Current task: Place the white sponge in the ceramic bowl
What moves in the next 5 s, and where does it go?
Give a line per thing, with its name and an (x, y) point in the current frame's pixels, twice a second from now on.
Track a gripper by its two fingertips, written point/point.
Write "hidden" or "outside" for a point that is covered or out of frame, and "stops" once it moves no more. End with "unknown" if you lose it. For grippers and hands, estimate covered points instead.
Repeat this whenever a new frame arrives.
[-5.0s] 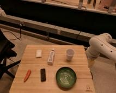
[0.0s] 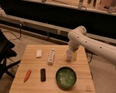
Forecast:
robot's right gripper: (74, 60)/(69, 46) (72, 59)/(68, 45) (71, 58)/(67, 45) (70, 58)/(65, 44) (68, 57)/(62, 44) (56, 57)/(48, 45) (45, 56)/(35, 46) (46, 56)/(36, 46) (45, 56)/(35, 46) (46, 55)/(35, 46) (44, 55)/(34, 46)

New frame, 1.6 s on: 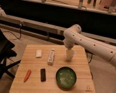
robot's right gripper: (69, 57)/(65, 44) (66, 57)/(60, 44) (54, 57)/(45, 46) (45, 56)/(34, 46) (47, 56)/(37, 46) (44, 56)/(34, 46) (46, 55)/(35, 46) (44, 55)/(34, 46) (43, 55)/(33, 46) stops

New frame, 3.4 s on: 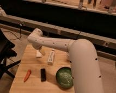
robot's right gripper: (44, 55)/(34, 46) (43, 55)/(33, 46) (43, 54)/(33, 46) (43, 54)/(32, 46) (42, 54)/(32, 46) (42, 54)/(32, 46) stops

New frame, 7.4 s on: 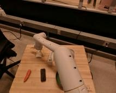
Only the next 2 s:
robot's right gripper: (43, 56)/(32, 50) (43, 56)/(33, 51) (42, 56)/(34, 52) (39, 55)/(37, 54) (38, 54)/(38, 54)

